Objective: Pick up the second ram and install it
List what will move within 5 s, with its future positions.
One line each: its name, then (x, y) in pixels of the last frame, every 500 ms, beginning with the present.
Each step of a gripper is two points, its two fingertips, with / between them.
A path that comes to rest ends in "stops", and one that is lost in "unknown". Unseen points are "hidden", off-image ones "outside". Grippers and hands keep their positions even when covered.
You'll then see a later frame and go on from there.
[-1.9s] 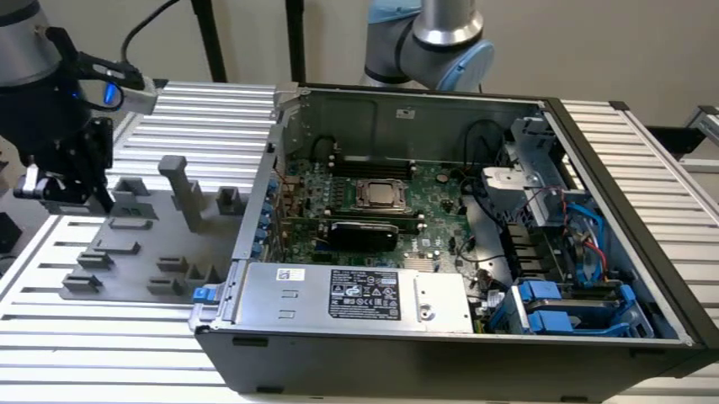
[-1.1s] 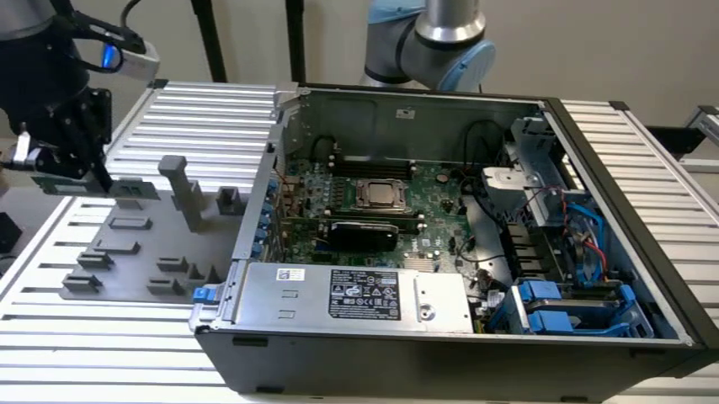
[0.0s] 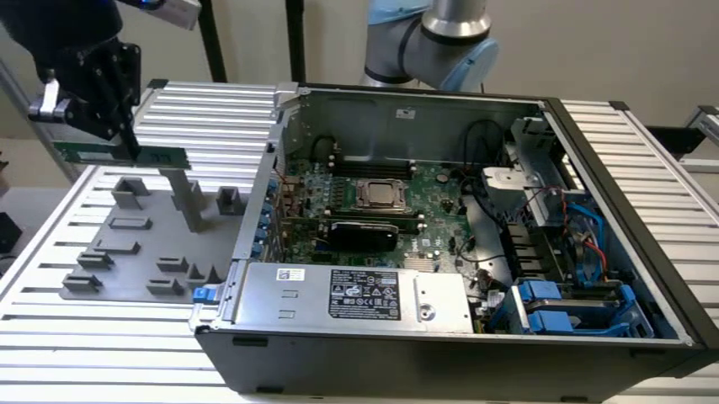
green RAM stick: (121, 155) (138, 143) (160, 140) (182, 140) (205, 140) (229, 140) (249, 141) (279, 145) (301, 148) (322, 150) (341, 152)
gripper: (129, 157)/(129, 157) (145, 143)/(145, 143) (167, 141)/(167, 141) (190, 141)/(190, 141) (213, 142)/(213, 142) (236, 143)/(236, 143) (260, 145)/(260, 145) (284, 148)/(284, 148) (307, 151)/(307, 151) (328, 153)/(328, 153) (348, 155)/(348, 155)

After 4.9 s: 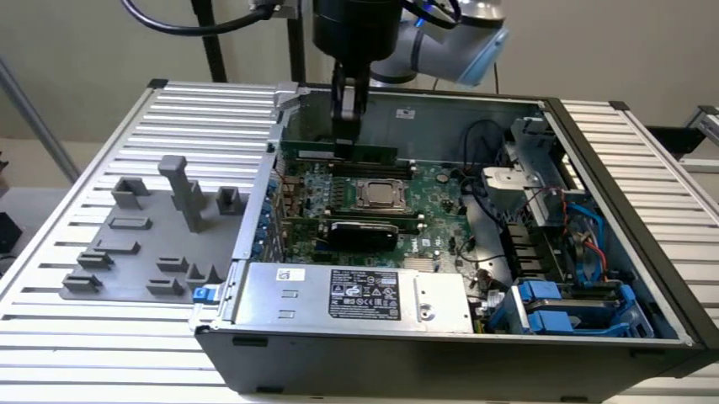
green RAM stick: (339, 151) (350, 152) (360, 152) (370, 152) (379, 153) (381, 154) (383, 158) stops
gripper: (344, 155)/(344, 155) (363, 157)/(363, 157) (376, 157)/(376, 157) (381, 156)/(381, 156) (384, 154)/(384, 154) (386, 156)/(386, 156) (388, 160)/(388, 160) stops

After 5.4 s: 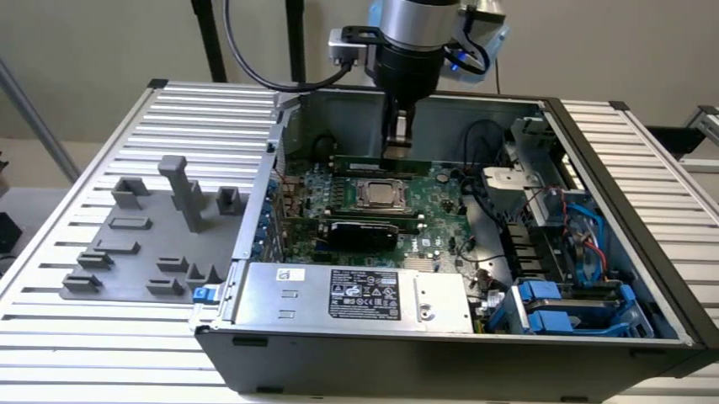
green RAM stick: (382, 165) (381, 170) (379, 176) (377, 183) (377, 188) (376, 193) (375, 198) (375, 202) (375, 206) stops
gripper: (387, 167)/(387, 167) (385, 172)/(385, 172) (382, 177)/(382, 177) (382, 184)/(382, 184) (381, 190)/(381, 190) (380, 194)/(380, 194) (380, 198)/(380, 198) (379, 202)/(379, 202) stops

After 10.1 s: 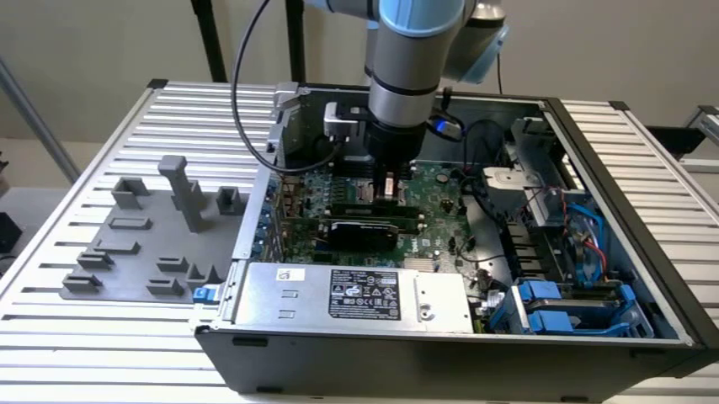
gripper: (379, 212)/(379, 212) (379, 187)/(380, 228) (380, 184)/(380, 226) (380, 178)/(381, 219) (379, 203)/(379, 203) (379, 203)/(379, 203) (379, 203)/(379, 203) (379, 203)/(379, 203) (379, 204)/(379, 204) (378, 207)/(378, 207) (377, 211)/(377, 211)

